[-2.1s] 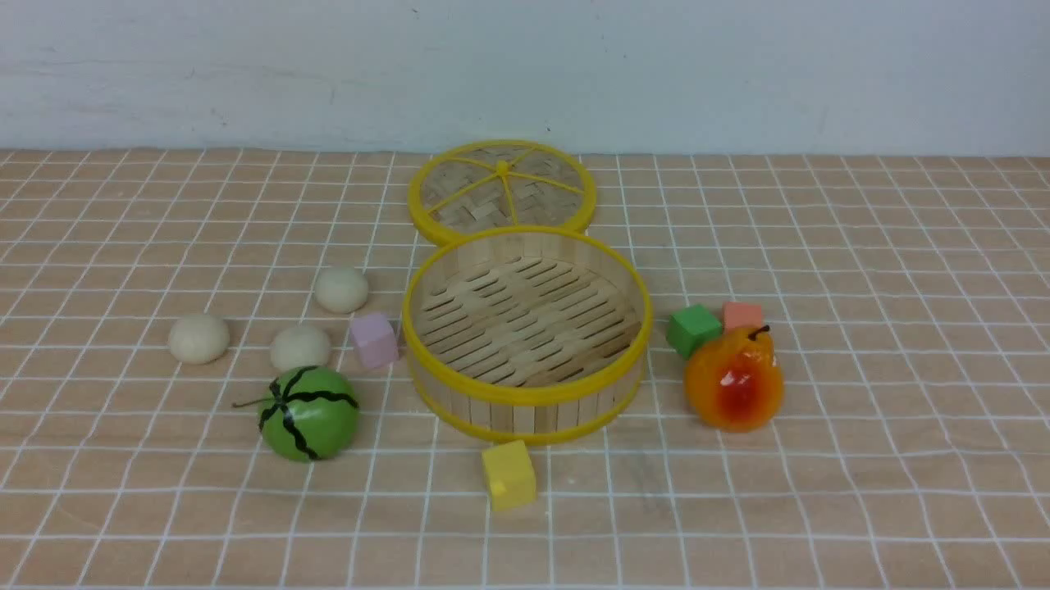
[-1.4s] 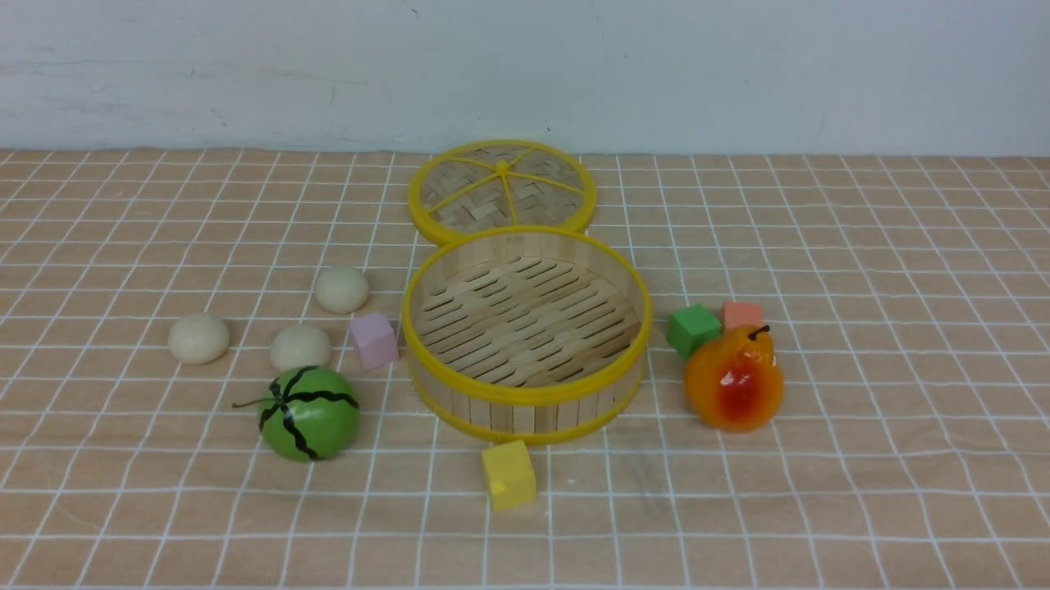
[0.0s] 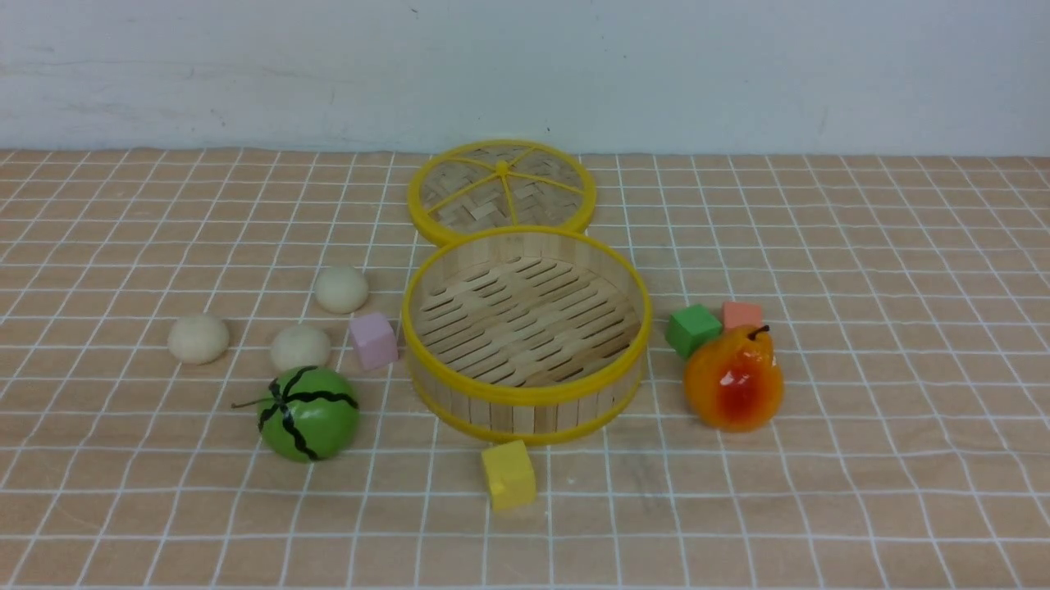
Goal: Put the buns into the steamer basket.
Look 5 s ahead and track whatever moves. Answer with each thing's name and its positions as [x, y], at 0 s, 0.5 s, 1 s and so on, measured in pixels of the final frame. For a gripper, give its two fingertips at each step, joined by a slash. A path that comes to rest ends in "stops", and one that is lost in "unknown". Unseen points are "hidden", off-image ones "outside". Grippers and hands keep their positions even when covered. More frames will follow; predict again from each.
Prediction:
white bun: [197, 338] [197, 338] [197, 338] [197, 338] [197, 338] [197, 338] [198, 335] [253, 274] [484, 277] [512, 356] [510, 357]
robot's left gripper: outside outside [110, 300]/[139, 283] [293, 268]/[326, 260] [153, 303]/[186, 297] [176, 315]/[206, 308] [195, 325]/[206, 322] [235, 226]/[235, 226] [515, 254]/[515, 254] [515, 335]/[534, 332] [465, 257]/[535, 251]

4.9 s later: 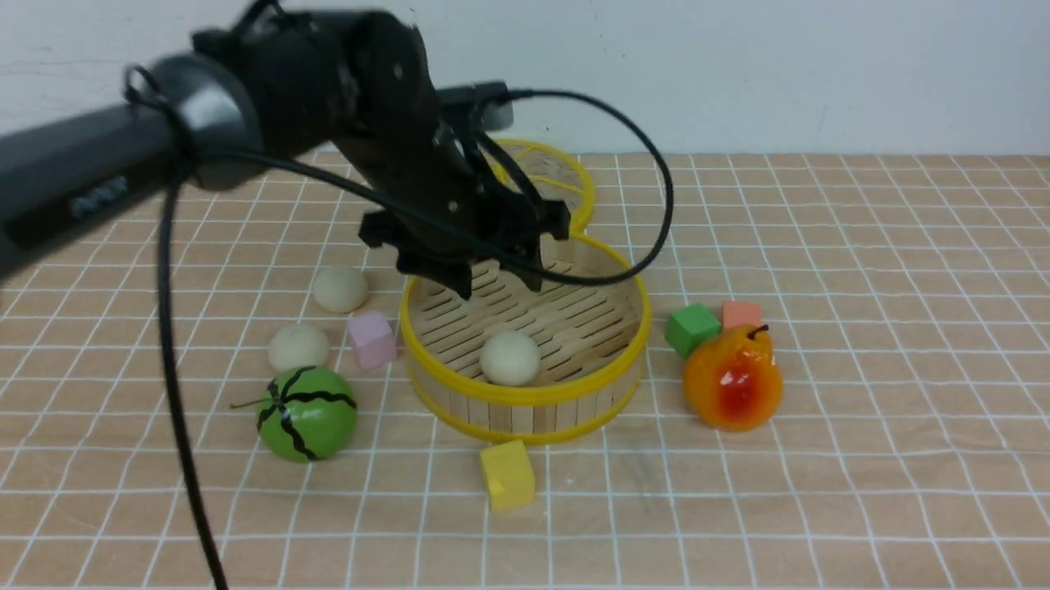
white bun: [300, 349] [300, 349] hidden [300, 349] [300, 349] [297, 351] [355, 335] [456, 307] [475, 318] stops
robot's left gripper: [490, 278]/[555, 269] [305, 260]/[389, 259] [296, 400]/[367, 390] [274, 297]/[334, 282] [292, 327]/[337, 317] [289, 342]/[333, 336] [304, 320]/[305, 320] [476, 255]/[479, 255] [461, 299]/[510, 292] [319, 208]/[373, 197] [318, 256]/[352, 247]

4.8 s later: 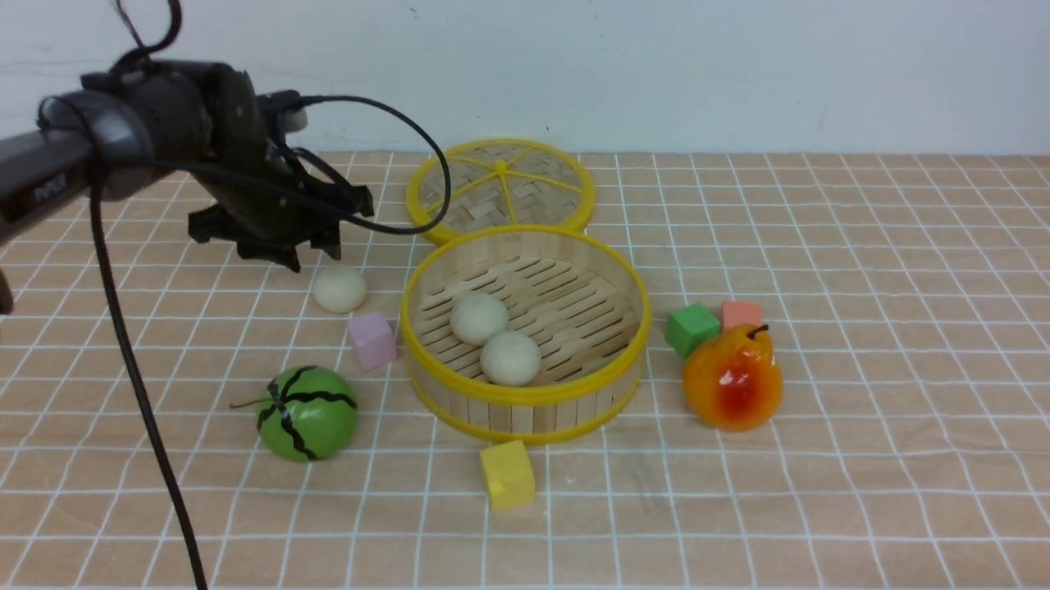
white bun: [340, 288] [343, 292] [328, 270] [517, 231] [561, 302] stops
robot's left gripper: [308, 252]/[346, 242] [326, 284]/[358, 275] [333, 252]/[334, 252] [520, 210]/[522, 209] [556, 279]/[591, 274] [476, 99]/[537, 98] outside [26, 430]/[26, 430] [31, 422]/[31, 422] [29, 393]/[29, 393] outside

